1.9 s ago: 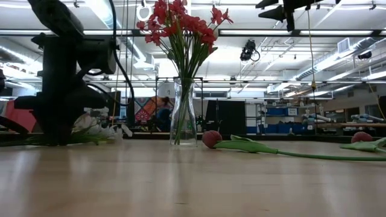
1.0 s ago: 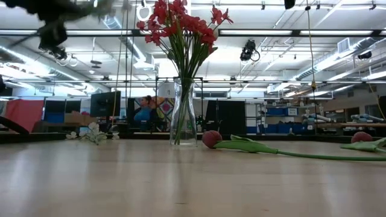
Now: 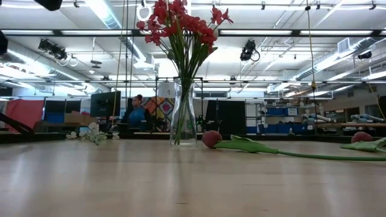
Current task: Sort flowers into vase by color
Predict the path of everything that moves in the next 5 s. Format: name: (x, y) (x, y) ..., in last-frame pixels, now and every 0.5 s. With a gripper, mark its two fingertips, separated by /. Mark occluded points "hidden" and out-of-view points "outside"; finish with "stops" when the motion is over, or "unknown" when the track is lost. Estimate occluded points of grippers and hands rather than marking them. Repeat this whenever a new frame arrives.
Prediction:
white flower bunch with long green leaves: hidden hidden hidden (2, 7) (30, 9) (48, 10) stops
red tulip with green stem: (369, 143) (369, 143) (369, 143) (369, 143) (369, 143) (369, 143) (369, 143) (367, 143) (362, 143) (336, 111) (294, 58)
robot's left gripper: outside outside outside outside outside (57, 43)/(56, 22) (68, 39)/(74, 18) (69, 40)/(76, 19) (71, 42)/(78, 22) (64, 45)/(69, 27) (76, 24)/outside
robot's right gripper: outside outside outside outside outside (253, 2)/(259, 14) (341, 91)/(359, 91) (367, 145)/outside (367, 154)/(377, 155) (337, 124)/(338, 124) (281, 56)/(281, 56)

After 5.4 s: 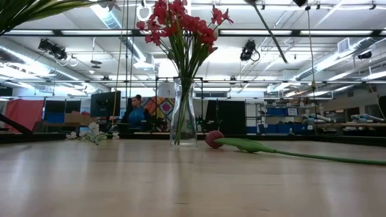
robot's right gripper: (251, 3)/(252, 4) outside outside outside outside outside outside outside stops

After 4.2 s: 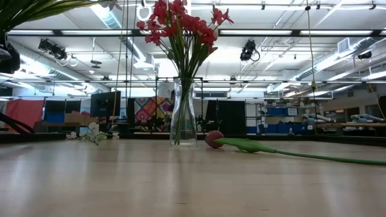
robot's left gripper: outside outside outside outside outside (68, 23)/(72, 7) (92, 43)/(102, 34) (97, 85)/(109, 83) (91, 114)/(113, 115) (88, 139)/(108, 140) (94, 140)/(98, 141)
robot's right gripper: outside outside outside outside outside (235, 8)/(243, 19) (267, 54)/(277, 58) (277, 71)/(285, 74) (288, 89)/(295, 91) (293, 97)/(300, 99) (287, 95)/(294, 99)

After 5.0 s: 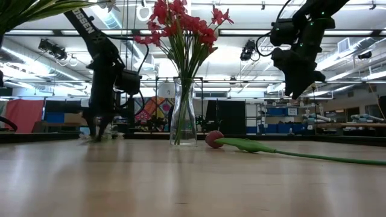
white flower bunch with long green leaves: (48, 10) (48, 10) (48, 10) (48, 10) (48, 10) (48, 10) (45, 5) (43, 3) stops
small white blossom sprig: (99, 135) (103, 84) (108, 33) hidden hidden hidden hidden hidden hidden hidden hidden
robot's left gripper: (94, 140)/(98, 141) (103, 105)/(103, 105) (111, 45)/(111, 45) outside outside outside outside outside outside outside outside
robot's right gripper: (287, 95)/(294, 99) (286, 94)/(293, 98) (259, 73)/(268, 81) (241, 15)/(249, 28) (246, 5)/(253, 19) (246, 5)/(253, 19) outside/(251, 14) outside/(250, 12) outside/(251, 10) outside outside

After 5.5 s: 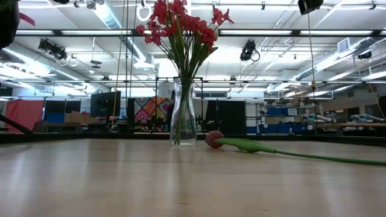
red tulip with green stem: (275, 150) (275, 150) (275, 150) (275, 150) (275, 150) (275, 150) (275, 141) (276, 118) hidden hidden hidden
robot's right gripper: outside outside outside outside/(257, 2) (252, 20)/(263, 43) (280, 126)/(294, 135) (289, 161)/(295, 162) (273, 120)/(273, 120) outside outside outside

